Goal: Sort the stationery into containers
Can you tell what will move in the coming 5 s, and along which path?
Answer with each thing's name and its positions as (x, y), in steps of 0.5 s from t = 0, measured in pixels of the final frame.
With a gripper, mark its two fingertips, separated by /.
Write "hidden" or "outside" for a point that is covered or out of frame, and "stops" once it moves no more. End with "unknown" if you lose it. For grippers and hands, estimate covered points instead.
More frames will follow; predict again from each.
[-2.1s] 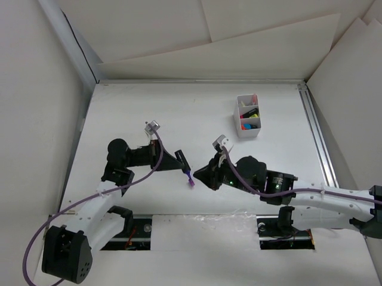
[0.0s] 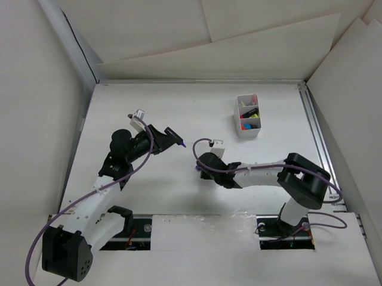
black highlighter with purple tip: (175, 137) (175, 137) (174, 137) (174, 138) (174, 137) (172, 137) (171, 138) (171, 138) (177, 143) (178, 144) (179, 145)
left gripper: (177, 140)/(174, 139) (177, 140)/(174, 139) (176, 140)/(174, 139) (175, 141)/(173, 139) (175, 141)/(173, 139) (174, 141)/(172, 139) (173, 141)/(170, 139) (173, 141)/(170, 139) (178, 146)/(175, 144) (179, 148)/(176, 145) (180, 149)/(177, 146)
right gripper: (200, 166)/(201, 177) (200, 163)/(200, 173) (199, 160)/(200, 168) (195, 161)/(197, 171) (193, 163)/(194, 174) (193, 164)/(193, 173) (192, 166)/(192, 173) (193, 169)/(194, 174) (196, 181)/(197, 186) (196, 179)/(197, 183) (195, 178)/(197, 180)

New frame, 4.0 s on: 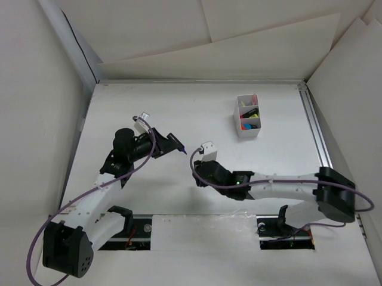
black highlighter with purple tip: (177, 143) (178, 144) (179, 145) (179, 146) (180, 148) (181, 149) stops
left gripper: (178, 147)/(175, 144) (179, 148)/(176, 145) (180, 149)/(177, 146) (181, 150)/(178, 148) (182, 151)/(179, 149) (182, 152)/(180, 150) stops
right gripper: (196, 181)/(198, 186) (196, 179)/(197, 183) (195, 178)/(197, 180) (194, 176)/(196, 178) (193, 174)/(196, 175) (192, 172)/(195, 172) (192, 170)/(195, 169) (191, 169)/(195, 166) (190, 167)/(194, 164) (189, 166)/(194, 162) (188, 164)/(193, 160)

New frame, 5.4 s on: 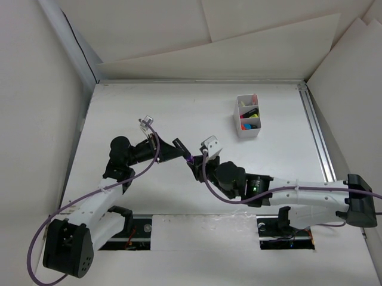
black highlighter with purple tip: (183, 150) (181, 147) (180, 145) (178, 144) (178, 142) (181, 148) (186, 161) stops
purple highlighter cap: (191, 160) (190, 158) (188, 155) (187, 154) (186, 152) (195, 161) (212, 178) (216, 178) (218, 176) (219, 177) (216, 187)
left gripper: (184, 153)/(181, 151) (183, 151)/(180, 149) (182, 149)/(179, 148) (180, 149)/(178, 147) (179, 146)/(177, 145) (182, 153)/(180, 151) (187, 166)/(185, 163) stops
right gripper: (188, 163)/(193, 158) (187, 160)/(192, 155) (186, 158)/(191, 153) (184, 156)/(190, 152) (184, 154)/(189, 149) (190, 154)/(196, 149) (202, 154)/(208, 151) (211, 159)/(215, 155) (219, 165)/(222, 160) (224, 171)/(226, 167) (218, 182)/(221, 179)

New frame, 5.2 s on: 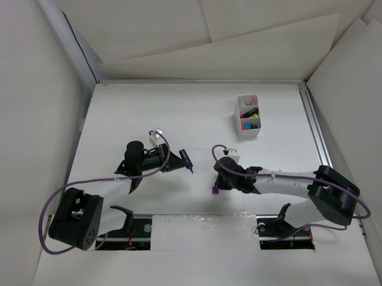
left gripper: (187, 165)/(184, 162) (186, 164)/(184, 161) (186, 163)/(184, 160) (185, 162)/(184, 159) (185, 160)/(183, 157) (184, 159)/(183, 156) (183, 158)/(183, 155) (183, 157)/(182, 154) (182, 156)/(182, 153) stops
right gripper: (215, 187)/(218, 184) (216, 187)/(220, 184) (218, 188)/(221, 185) (219, 188)/(222, 185) (220, 189)/(224, 186) (221, 189)/(225, 187) (222, 190)/(226, 187) (223, 190)/(228, 188) (224, 191)/(229, 189) stops

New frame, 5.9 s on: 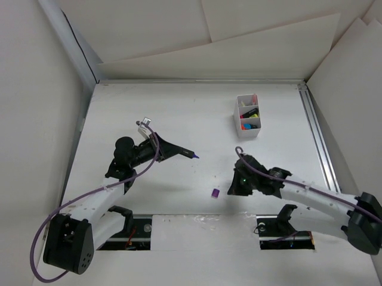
black highlighter with purple tip: (184, 152) (184, 152) (184, 153) (183, 153) (183, 156) (182, 159) (182, 161) (182, 162) (182, 163) stops
left gripper: (180, 151)/(181, 148) (180, 152)/(181, 149) (180, 152)/(181, 149) (179, 153)/(180, 150) (180, 156)/(180, 153) (180, 158)/(181, 155) (180, 160)/(181, 157) (180, 161)/(181, 158) (180, 162)/(181, 159) stops
right gripper: (227, 193)/(234, 191) (219, 200)/(222, 193) (206, 191)/(211, 188) (203, 177)/(211, 181) (208, 182)/(213, 183) (210, 187)/(212, 184) (211, 190)/(211, 185) (208, 189)/(209, 184) (205, 188)/(207, 183) (203, 187)/(204, 182) (200, 185)/(202, 180)

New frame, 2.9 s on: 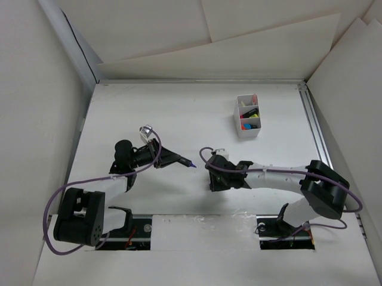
black highlighter with purple tip: (182, 160) (182, 161) (182, 162) (182, 163) (181, 164) (181, 165) (181, 166) (181, 167) (181, 168) (181, 166) (180, 163)
left gripper: (180, 160)/(181, 157) (180, 161)/(181, 158) (180, 162)/(181, 159) (180, 163)/(181, 160) (181, 163)/(181, 161) (181, 164)/(180, 162) (181, 165)/(180, 163) (181, 166)/(180, 164) (181, 167)/(180, 165) (181, 165)/(180, 162) (179, 161)/(180, 159)
right gripper: (211, 191)/(212, 185) (209, 189)/(210, 184) (206, 188)/(207, 183) (203, 187)/(205, 182) (201, 186)/(203, 181) (198, 184)/(200, 179) (196, 183)/(198, 178) (193, 182)/(196, 177) (190, 181)/(193, 176) (189, 178)/(193, 173) (189, 174)/(192, 169)

